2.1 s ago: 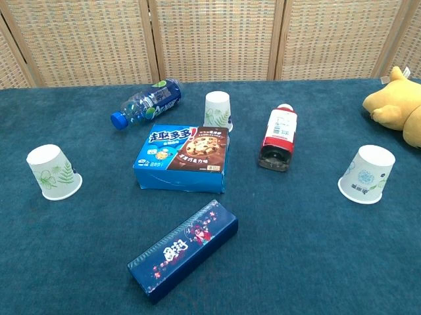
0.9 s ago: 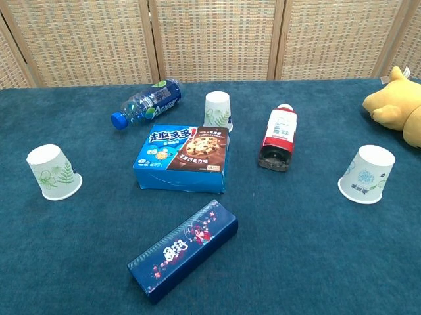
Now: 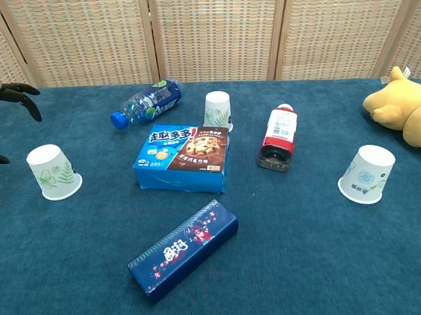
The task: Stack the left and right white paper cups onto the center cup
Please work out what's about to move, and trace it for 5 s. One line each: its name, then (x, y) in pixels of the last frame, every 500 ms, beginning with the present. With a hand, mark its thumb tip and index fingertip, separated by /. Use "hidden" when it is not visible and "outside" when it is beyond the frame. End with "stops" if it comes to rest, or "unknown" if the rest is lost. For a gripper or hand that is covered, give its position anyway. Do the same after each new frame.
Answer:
white paper cup with green leaf print: (55, 173) (55, 173) (55, 173) (72, 145) (122, 85) (190, 75) (215, 78) (220, 90) (218, 109) stops
left robot hand: (9, 161)/(39, 120) (32, 177)/(60, 139) (42, 177)/(56, 150) (59, 149)/(72, 122) (110, 88)/(121, 60) (182, 77)/(192, 50) (210, 81)/(220, 55) (216, 88)/(227, 61) (216, 89)/(233, 45) (126, 91)/(146, 31) outside

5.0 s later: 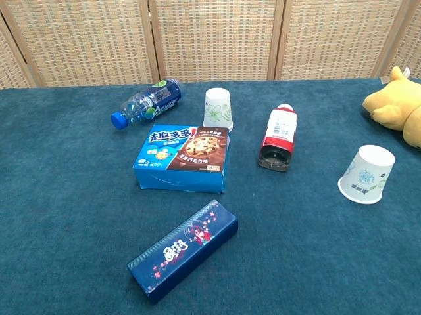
white paper cup with blue flower print: (366, 175) (366, 175) (366, 175) (367, 175) (367, 176) (368, 176) (362, 165) (342, 131) (295, 79) (248, 80) (226, 80)
right robot hand: outside outside (406, 176)/(369, 125) (382, 179)/(351, 134) (378, 186)/(354, 150) (375, 186)/(356, 157) (374, 174)/(357, 143) (352, 140)/(342, 108) (304, 87)/(295, 55) (255, 87)/(247, 56) (232, 86)/(225, 56)

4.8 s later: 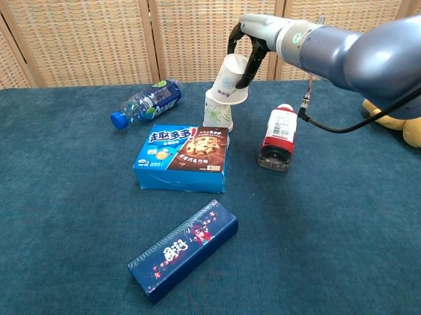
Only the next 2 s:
white paper cup with blue flower print: (232, 80) (218, 79) (218, 90) (217, 104) (217, 106)
right robot hand: (237, 87)/(230, 56) (224, 85)/(218, 55) (224, 91)/(213, 60) (234, 91)/(219, 47) (348, 128)/(323, 62)

